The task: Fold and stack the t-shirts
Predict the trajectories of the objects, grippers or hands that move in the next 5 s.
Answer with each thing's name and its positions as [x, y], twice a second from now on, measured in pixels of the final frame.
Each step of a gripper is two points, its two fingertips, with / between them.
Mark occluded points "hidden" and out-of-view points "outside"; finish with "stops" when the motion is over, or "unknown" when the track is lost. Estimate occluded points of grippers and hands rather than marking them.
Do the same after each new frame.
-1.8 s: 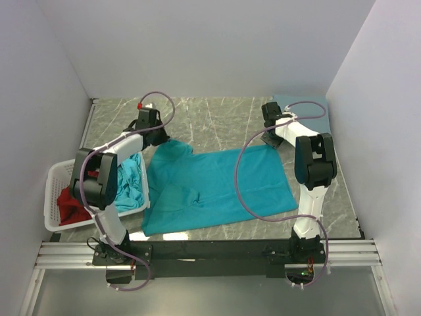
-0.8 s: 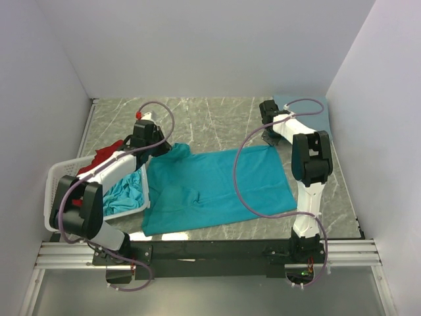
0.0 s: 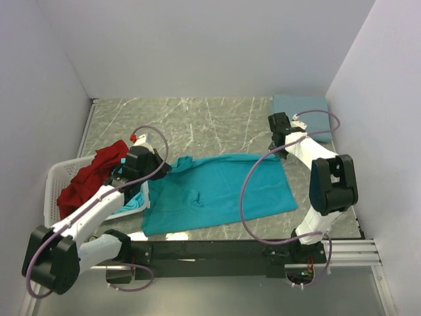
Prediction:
teal t-shirt: [216, 191] [218, 195] [218, 197] stops
robot's left gripper: [170, 167]/[170, 167] [165, 179]/[165, 179] [165, 188]/[165, 188] [164, 205]/[169, 203] [162, 206]/[179, 197] [179, 191]/[197, 185] [196, 197]/[215, 197] [187, 192]/[208, 192] [197, 191]/[216, 193] [198, 195]/[217, 198] [191, 192]/[212, 194]
robot's right gripper: [278, 155]/[278, 155] [282, 157]/[282, 157] [283, 163]/[283, 163] [283, 175]/[283, 175] [276, 167]/[290, 175] [264, 167]/[278, 174] stops

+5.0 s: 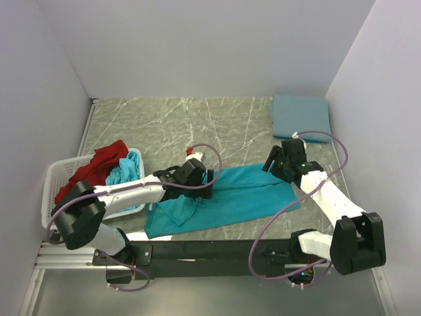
teal t-shirt: [220, 199] [220, 199] [228, 189] [227, 178] [222, 174] [219, 175] stops
robot's left gripper: [190, 191]/[212, 193] [179, 196]/[199, 192] [188, 165]/[206, 160] [225, 132]/[239, 129] [229, 127]/[242, 124] [224, 123]/[238, 120] [212, 107]/[229, 103] [185, 214]/[202, 208] [181, 230]/[197, 225] [190, 230]/[193, 229] [190, 230]/[190, 230]
robot's right gripper: [263, 168]/[278, 175] [252, 171]/[267, 178] [251, 184]/[267, 191] [221, 211]/[236, 213] [203, 218]/[221, 217] [203, 224]/[222, 220] [223, 189]/[243, 193] [231, 218]/[249, 219] [227, 228]/[243, 230] [230, 230]/[240, 232] [236, 234]/[236, 234]

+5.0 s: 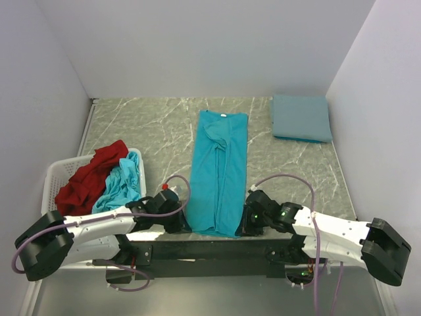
teal t-shirt: [218, 176] [218, 176] [220, 162] [220, 156] [220, 153] [220, 153] [220, 153] [220, 153] [220, 153] [220, 153] [220, 158]
robot's left gripper: [190, 230]/[190, 230] [192, 228]/[192, 228] [199, 191]/[199, 191] [200, 163]/[201, 163] [201, 154]/[201, 154] [196, 153]/[205, 150] [188, 148]/[207, 143] [177, 179]/[195, 173] [186, 186]/[193, 183] [191, 186]/[194, 185] [192, 186]/[192, 186]
robot's right gripper: [236, 234]/[236, 234] [236, 234]/[236, 234] [235, 192]/[235, 192] [238, 166]/[238, 166] [238, 156]/[238, 156] [234, 148]/[242, 151] [236, 148]/[251, 154] [240, 173]/[256, 180] [239, 183]/[250, 188] [240, 184]/[246, 187] [243, 190]/[243, 190]

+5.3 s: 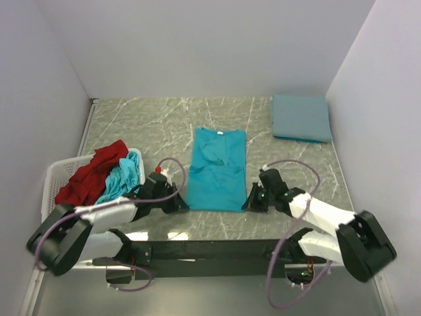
teal t-shirt: [218, 171] [217, 180] [216, 174] [215, 166] [215, 160] stops
robot's left gripper: [188, 207]/[188, 207] [183, 212]/[183, 212] [185, 173]/[185, 173] [186, 145]/[186, 145] [190, 133]/[190, 133] [195, 134]/[195, 134] [186, 133]/[202, 127] [197, 153]/[210, 147] [193, 170]/[206, 163] [170, 131]/[187, 125] [151, 147]/[168, 137]
robot's right gripper: [242, 208]/[242, 208] [243, 219]/[243, 219] [248, 182]/[248, 182] [246, 162]/[246, 162] [245, 150]/[245, 150] [245, 150]/[245, 150] [240, 143]/[252, 150] [222, 165]/[233, 170] [226, 175]/[237, 183] [243, 151]/[259, 158] [237, 157]/[254, 163]

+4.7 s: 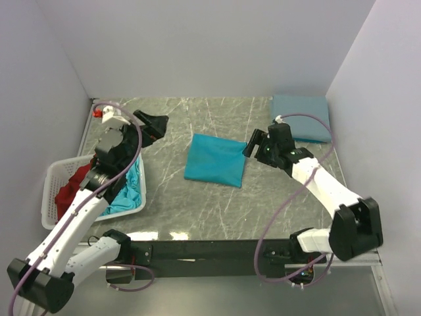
teal t-shirt: [215, 160] [215, 160] [213, 159] [229, 148] [260, 127] [270, 112] [275, 100] [284, 101] [290, 105] [293, 111] [297, 113]
robot's left gripper: [150, 125]/[167, 117] [153, 158]/[170, 148] [156, 167]/[172, 158] [157, 168]/[173, 159] [153, 165]/[170, 156] [145, 161]/[161, 151] [141, 160]/[158, 149] [142, 161]/[160, 150] [144, 161]/[162, 151] stops
robot's right gripper: [244, 152]/[261, 159] [234, 161]/[250, 166] [233, 163]/[234, 163] [241, 140]/[241, 140] [272, 112]/[272, 112] [281, 94]/[281, 94] [285, 81]/[285, 81] [294, 84]/[294, 84] [303, 91]/[303, 91] [306, 102]/[306, 102] [311, 106]/[311, 106]

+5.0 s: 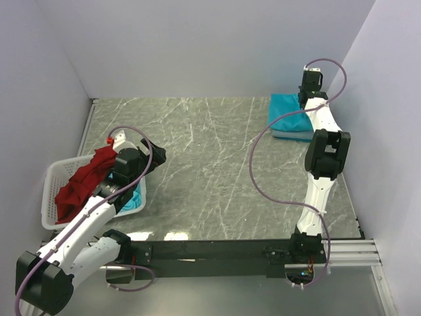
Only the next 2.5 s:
robot's right gripper: [311, 106]/[311, 106] [314, 108]/[314, 108] [316, 110]/[316, 110] [309, 110]/[326, 111] [315, 98]/[334, 103] [292, 119]/[312, 127]

